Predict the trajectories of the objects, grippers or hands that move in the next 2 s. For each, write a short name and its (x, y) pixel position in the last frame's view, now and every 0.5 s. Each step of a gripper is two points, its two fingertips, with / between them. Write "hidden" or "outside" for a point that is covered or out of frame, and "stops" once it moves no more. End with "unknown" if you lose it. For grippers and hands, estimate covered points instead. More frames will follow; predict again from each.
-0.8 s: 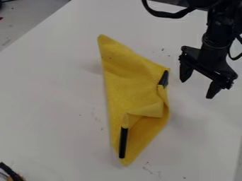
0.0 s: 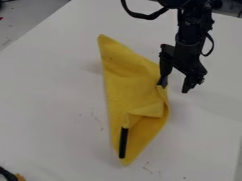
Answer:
black robot gripper: (163, 78)/(184, 92) (157, 79)/(177, 94) (153, 79)/(172, 94) (158, 80)/(178, 94) (165, 81)/(186, 94)

